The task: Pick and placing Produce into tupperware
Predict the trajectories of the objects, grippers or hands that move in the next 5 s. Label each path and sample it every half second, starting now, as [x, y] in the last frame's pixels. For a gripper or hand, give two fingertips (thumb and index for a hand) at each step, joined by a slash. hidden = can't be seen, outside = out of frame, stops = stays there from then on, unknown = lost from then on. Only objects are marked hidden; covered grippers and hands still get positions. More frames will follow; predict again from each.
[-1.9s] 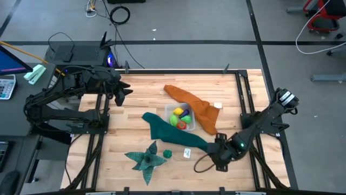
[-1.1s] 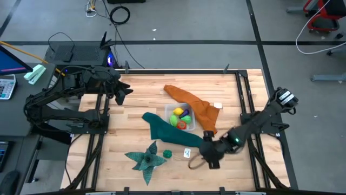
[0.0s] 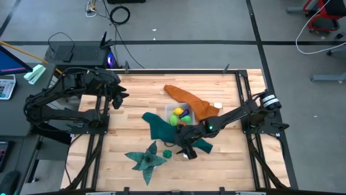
dark green toy broccoli: [168, 154] [168, 154] [168, 154] [168, 154] [167, 154] [168, 153] [172, 144] [172, 123] [171, 111] [172, 109] [173, 107]
robot's right gripper: [176, 152]/[173, 143] [173, 157]/[168, 148] [171, 159]/[165, 148] [169, 161]/[164, 150] [168, 160]/[163, 151] [167, 158]/[163, 152] [173, 150]/[170, 143] [172, 127]/[172, 120] [166, 110]/[169, 104] [170, 109]/[174, 103] [170, 109]/[173, 103]

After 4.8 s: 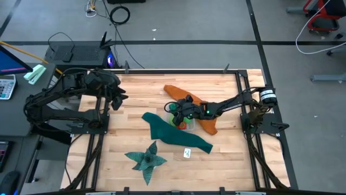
robot's left gripper: [126, 92]/[128, 96] [126, 92]/[128, 96] [126, 92]/[128, 96] [126, 92]/[128, 96] [126, 92]/[128, 96] [128, 90]/[130, 94] [131, 87]/[133, 92] [134, 85]/[137, 90] [142, 87]/[144, 92] stops
robot's right gripper: [170, 109]/[173, 104] [170, 109]/[173, 103] [168, 110]/[172, 104] [168, 111]/[172, 104] [167, 108]/[172, 101] [180, 105]/[181, 102] [196, 106]/[196, 106] [210, 109]/[210, 109] [222, 110]/[222, 110] [224, 111]/[224, 111] [223, 114]/[223, 114]

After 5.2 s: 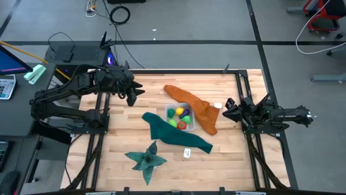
robot's left gripper: [142, 86]/[145, 91] [142, 86]/[145, 91] [141, 82]/[143, 87] [131, 76]/[133, 82] [139, 92]/[141, 96] [134, 93]/[135, 98] [133, 96]/[133, 101] [130, 96]/[130, 101] [131, 99]/[131, 104] [134, 108]/[134, 110] [136, 115]/[136, 115]
robot's right gripper: [223, 114]/[223, 114] [218, 117]/[218, 117] stops

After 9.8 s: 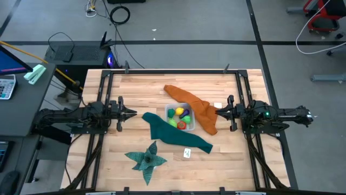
human hand: outside outside outside outside outside [0, 173]/[6, 165] [0, 179]/[6, 170] [0, 184]/[6, 175] stops

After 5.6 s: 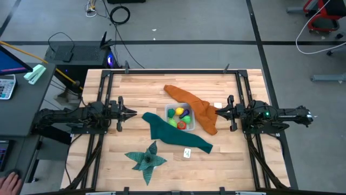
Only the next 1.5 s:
human hand: [0, 186]/[4, 177] [2, 178]/[10, 172] stops

